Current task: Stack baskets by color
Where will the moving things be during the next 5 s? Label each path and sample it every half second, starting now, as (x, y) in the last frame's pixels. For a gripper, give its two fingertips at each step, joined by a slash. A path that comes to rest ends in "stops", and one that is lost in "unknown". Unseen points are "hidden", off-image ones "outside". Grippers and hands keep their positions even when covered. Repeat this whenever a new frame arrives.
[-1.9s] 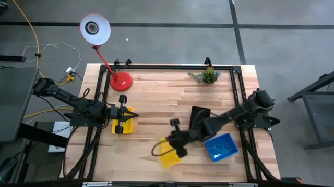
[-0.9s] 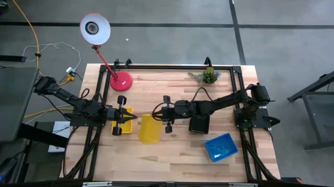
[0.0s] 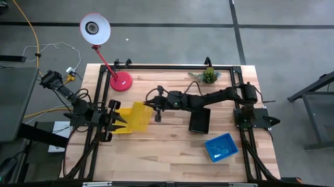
yellow plastic basket: (140, 116) (129, 113) (130, 110) (130, 118) (136, 124) (141, 131) (146, 136) stops
yellow plastic basket: (122, 121) (122, 121) (122, 121) (126, 121) (133, 126) (140, 132) (146, 137) stops
robot's right gripper: (144, 104)/(144, 104) (133, 100)/(133, 100) (133, 97)/(133, 97) (133, 105)/(133, 105) (134, 110)/(134, 110) (138, 119)/(138, 119) (141, 126)/(141, 124) (149, 128)/(146, 121) (161, 132)/(159, 128) (183, 131)/(183, 131) (192, 119)/(192, 119)

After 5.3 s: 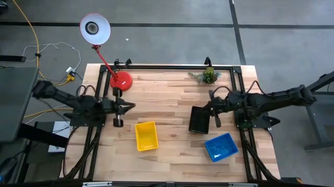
robot's left gripper: (135, 105)/(135, 105) (138, 99)/(138, 99) (132, 102)/(132, 102) (131, 101)/(131, 101) (131, 101)/(131, 101) (131, 101)/(131, 101) stops
robot's right gripper: (197, 112)/(197, 112) (196, 108)/(196, 108) (202, 109)/(202, 109) (215, 103)/(215, 103) (211, 107)/(211, 107) stops

